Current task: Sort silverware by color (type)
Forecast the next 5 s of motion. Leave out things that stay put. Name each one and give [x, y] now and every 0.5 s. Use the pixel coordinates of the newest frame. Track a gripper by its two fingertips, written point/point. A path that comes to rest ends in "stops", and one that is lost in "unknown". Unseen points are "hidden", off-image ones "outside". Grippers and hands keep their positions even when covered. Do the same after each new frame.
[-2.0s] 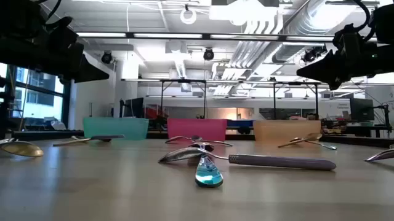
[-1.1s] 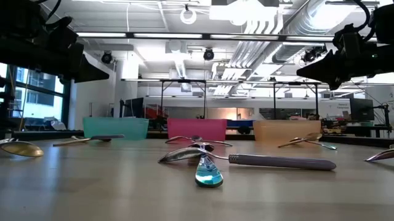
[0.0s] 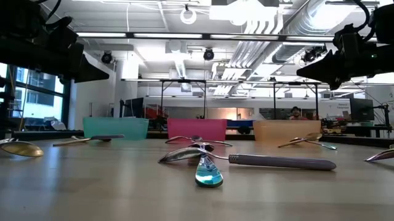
grey-handled spoon: [247, 159] [247, 159] [247, 159] [247, 159] [247, 159] [247, 159] [247, 159] [240, 149] [223, 125] [202, 93] [204, 107]
iridescent spoon: [206, 166] [206, 166] [206, 166] [206, 166] [206, 166] [206, 166] [206, 166] [199, 165] [182, 162] stops
robot's right gripper: [297, 75]/[297, 75] [296, 65]/[296, 65] [293, 48]/[293, 48] [269, 60]/[269, 64] [240, 79]/[243, 85] [244, 97]/[247, 104] [250, 145]/[254, 148] [257, 173]/[258, 171] [225, 119]/[225, 119] [203, 91]/[203, 91] [205, 108]/[205, 108]

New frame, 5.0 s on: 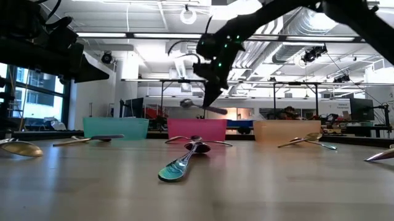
gold spoon: [302, 140] [302, 140] [302, 140] [302, 140] [302, 140] [302, 140] [302, 140] [302, 140] [304, 141] [282, 121] [277, 111]
robot's right gripper: [205, 108]/[205, 108] [202, 126]/[202, 126] [204, 126]/[207, 126] [206, 104]/[206, 104] [212, 100]/[212, 100] [268, 102]/[272, 103] [296, 123]/[296, 122] [303, 143]/[298, 140] [302, 149]/[301, 149] [276, 124]/[276, 124] [276, 107]/[276, 107]

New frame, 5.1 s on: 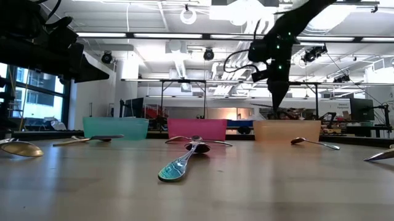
robot's left gripper: [108, 77]/[108, 77] [108, 77]/[108, 77] [108, 77]/[108, 77] [108, 77]/[108, 77] [109, 77]/[109, 77] [109, 75]/[109, 75] [116, 71]/[116, 71] [121, 99]/[121, 98] [119, 117]/[117, 116] [161, 112]/[161, 112] [190, 128]/[188, 131]
robot's right gripper: [275, 110]/[275, 110] [283, 123]/[283, 123] [282, 133]/[282, 133] [282, 130]/[282, 129] [245, 97]/[245, 97] [227, 80]/[227, 80] [223, 77]/[223, 77] [224, 80]/[224, 80] [224, 81]/[224, 81] [225, 84]/[225, 84] [225, 87]/[225, 87]

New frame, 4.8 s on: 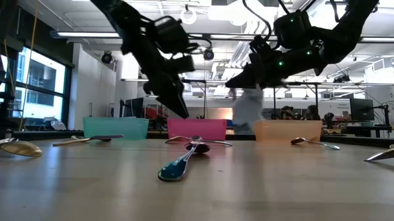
iridescent spoon: [197, 141] [190, 136] [183, 132] [177, 127] [125, 104] [111, 119] hidden hidden hidden hidden hidden
robot's left gripper: [187, 117]/[185, 118] [185, 137]/[182, 140] [177, 142]/[176, 142] [168, 127]/[168, 127] [126, 102]/[126, 102] [110, 117]/[110, 117] [108, 129]/[109, 130] [117, 109]/[118, 109] [145, 88]/[145, 88] [139, 85]/[139, 85] [136, 92]/[136, 92]
robot's right gripper: [225, 86]/[225, 86] [225, 87]/[225, 87] [225, 86]/[225, 86] [225, 87]/[225, 87] [226, 87]/[226, 87] [226, 87]/[226, 87] [226, 87]/[226, 87] [225, 87]/[226, 87] [221, 80]/[221, 80] [234, 97]/[234, 97] [249, 106]/[257, 108]

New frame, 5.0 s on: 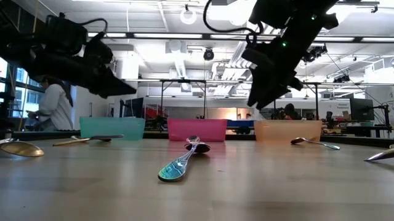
grey-handled spoon: [98, 138] [98, 138] [98, 138] [92, 138] [88, 135] [107, 122] [138, 103] [162, 104] [186, 105] [191, 112] [190, 120]
robot's left gripper: [136, 92]/[136, 92] [129, 106]/[128, 105] [125, 123]/[122, 124] [118, 142]/[113, 145] [113, 143]/[111, 144] [124, 130]/[122, 130] [163, 99]/[163, 99] [201, 87]/[202, 88] [207, 95]/[208, 96] [206, 111]/[206, 111] [214, 99]/[214, 99]
robot's right gripper: [249, 106]/[257, 108] [235, 99]/[240, 103] [235, 99]/[238, 102] [224, 92]/[228, 95] [221, 96]/[222, 96] [222, 107]/[222, 107] stops

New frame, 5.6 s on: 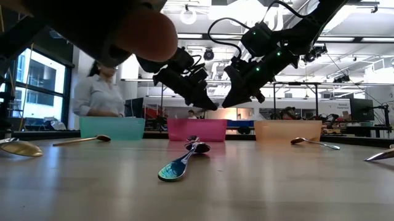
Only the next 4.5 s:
iridescent spoon: [382, 155] [382, 155] [382, 155] [382, 155] [382, 155] [382, 155] [380, 155] [374, 147] [360, 126] [247, 63]
robot's left gripper: [215, 108]/[216, 108] [206, 98]/[206, 97] [178, 77]/[178, 77] [154, 90]/[154, 90] [144, 103]/[144, 103] [144, 102]/[144, 102] [144, 103]/[144, 103] [144, 103]/[144, 103] [144, 103]/[144, 103] [147, 89]/[147, 89]
robot's right gripper: [223, 107]/[223, 107] [223, 107]/[223, 107] [219, 103]/[219, 103] [212, 100]/[212, 100] [236, 109]/[238, 112] outside outside outside outside [237, 77]/[238, 77]

